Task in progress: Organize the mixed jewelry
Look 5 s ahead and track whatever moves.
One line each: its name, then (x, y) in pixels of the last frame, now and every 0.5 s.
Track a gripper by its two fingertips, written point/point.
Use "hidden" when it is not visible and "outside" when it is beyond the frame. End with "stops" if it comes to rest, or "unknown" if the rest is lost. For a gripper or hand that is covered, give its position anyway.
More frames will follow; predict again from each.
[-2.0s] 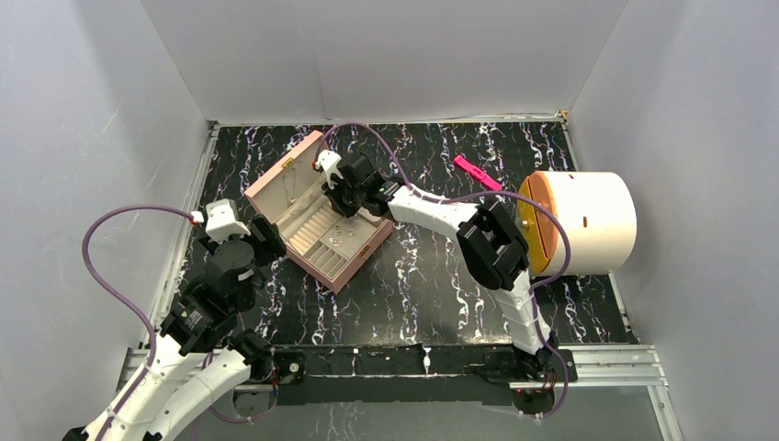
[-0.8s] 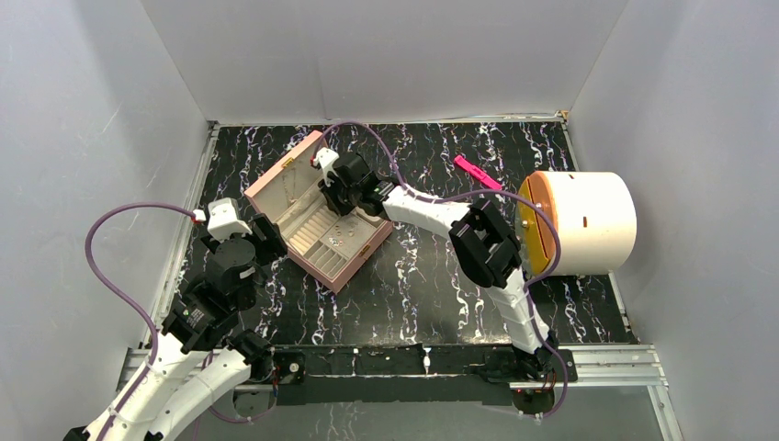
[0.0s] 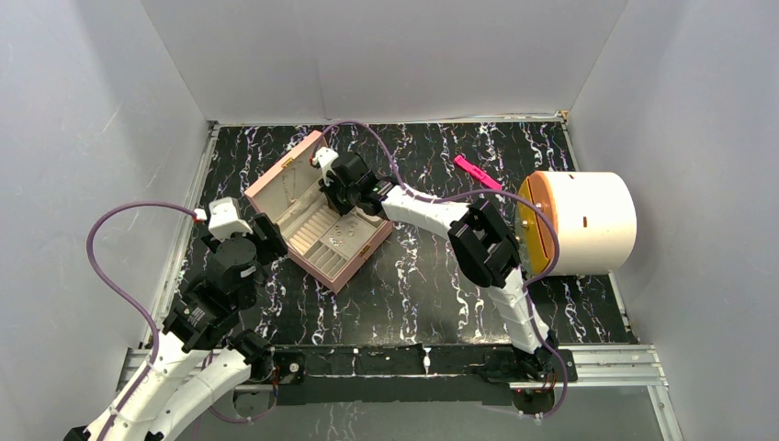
robot's right gripper: (330, 205)/(330, 205) (332, 206)/(332, 206) (335, 203)/(338, 201) stops

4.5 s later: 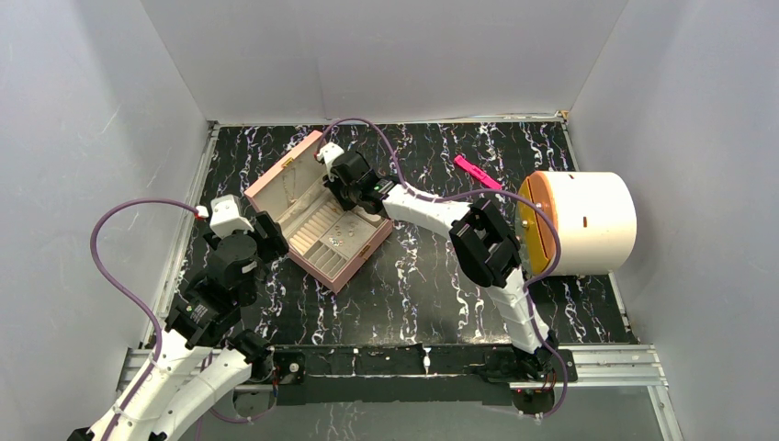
robot's left gripper: (245, 232)/(276, 223) (245, 233)/(276, 223) (245, 233)/(276, 223) (245, 233)/(277, 223) (246, 232)/(278, 223) (267, 214)/(302, 212) (292, 164)/(329, 166) (275, 158)/(309, 156) (267, 173)/(298, 168) (284, 180)/(308, 179) (299, 203)/(322, 202)
robot's right gripper: (337, 199)/(340, 197) (339, 198)/(339, 198) (339, 198)/(339, 198) (339, 199)/(339, 199) (337, 197)/(339, 196) (363, 196)/(379, 187) (400, 251)/(421, 244) (392, 267)/(410, 263) (388, 271)/(406, 267) (381, 258)/(397, 256) (379, 235)/(395, 235)

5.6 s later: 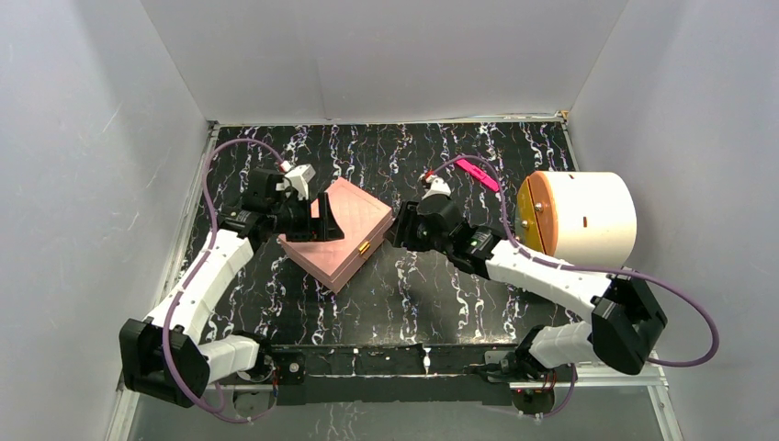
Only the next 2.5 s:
robot's left gripper: (319, 235)/(343, 235) (329, 236)/(347, 233) (317, 254)/(336, 252) (316, 255)/(335, 254) (318, 254)/(337, 254) (308, 238)/(338, 237)
robot's right gripper: (385, 234)/(399, 236) (379, 207)/(402, 208) (378, 213)/(398, 211) (379, 216)/(397, 215) (379, 218)/(392, 219) (384, 211)/(405, 210)

